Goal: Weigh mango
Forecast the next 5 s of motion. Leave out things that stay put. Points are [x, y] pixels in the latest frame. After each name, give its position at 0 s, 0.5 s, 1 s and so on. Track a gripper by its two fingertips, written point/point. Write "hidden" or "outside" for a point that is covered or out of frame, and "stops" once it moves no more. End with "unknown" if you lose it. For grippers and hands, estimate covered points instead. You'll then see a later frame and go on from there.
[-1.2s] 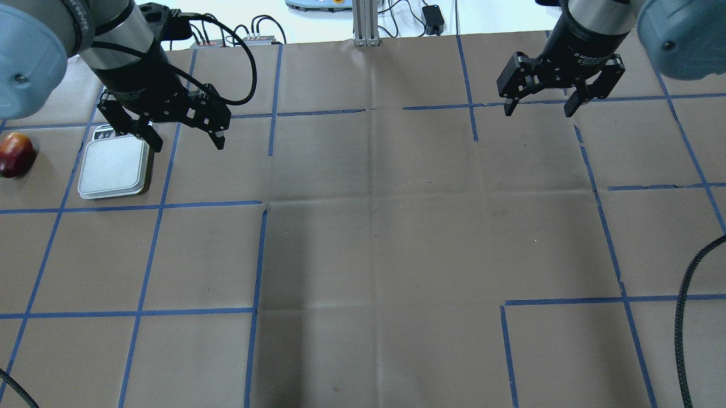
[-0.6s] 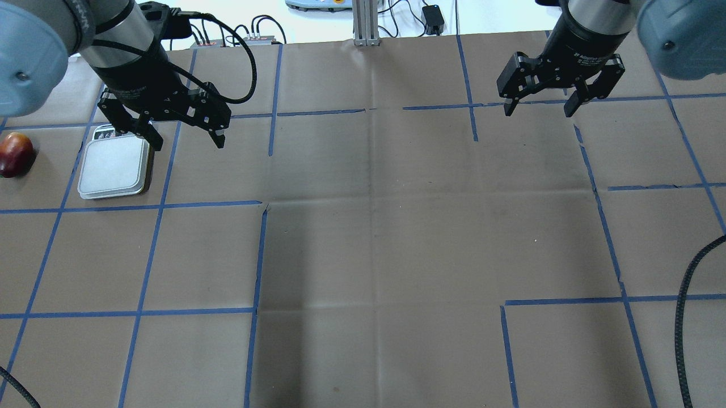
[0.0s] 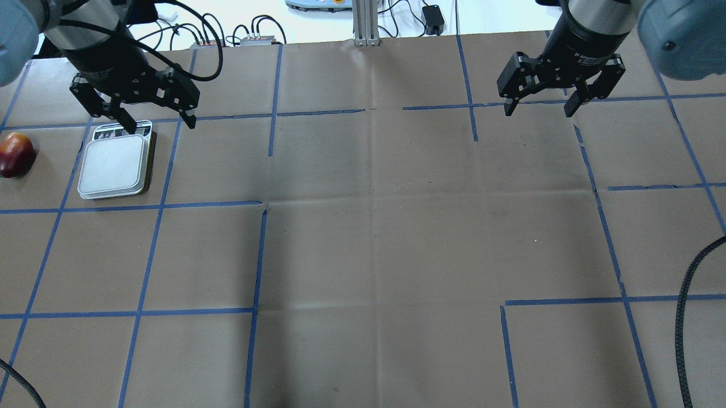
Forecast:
dark red mango: [15, 154] [15, 154] [15, 154] [15, 154] [15, 154] [15, 154] [15, 154] [14, 155] [5, 154] [7, 133] [23, 114]
robot's left gripper: [137, 130]/[191, 125] [65, 90]/[114, 86] [9, 84]/[49, 86] outside/[16, 113] outside/[3, 132] outside/[11, 145] outside/[24, 154] outside/[30, 160] outside/[16, 165] outside [12, 112]/[40, 113]

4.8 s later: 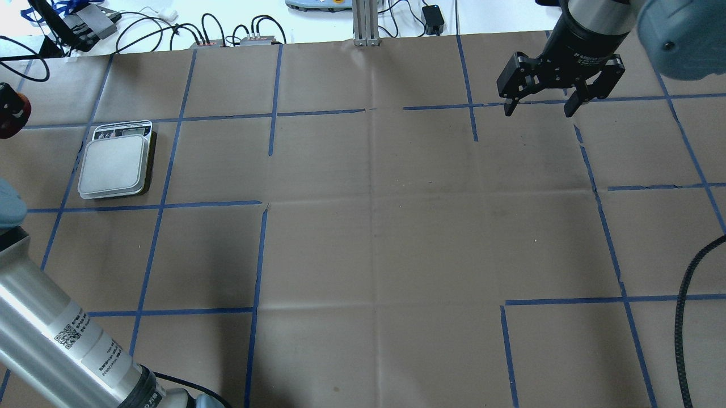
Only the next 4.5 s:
dark red mango: [10, 114] [50, 113] [79, 126] [95, 142] [100, 148] [104, 153] stops
robot's left gripper: outside/[22, 123] [45, 111]/[73, 111] [68, 138]/[96, 136] [85, 151]/[112, 149] [91, 157]/[117, 155] [84, 153]/[119, 149] [50, 127]/[93, 124] [99, 113]/[149, 108] [153, 152]/[204, 144] [170, 162]/[224, 154]

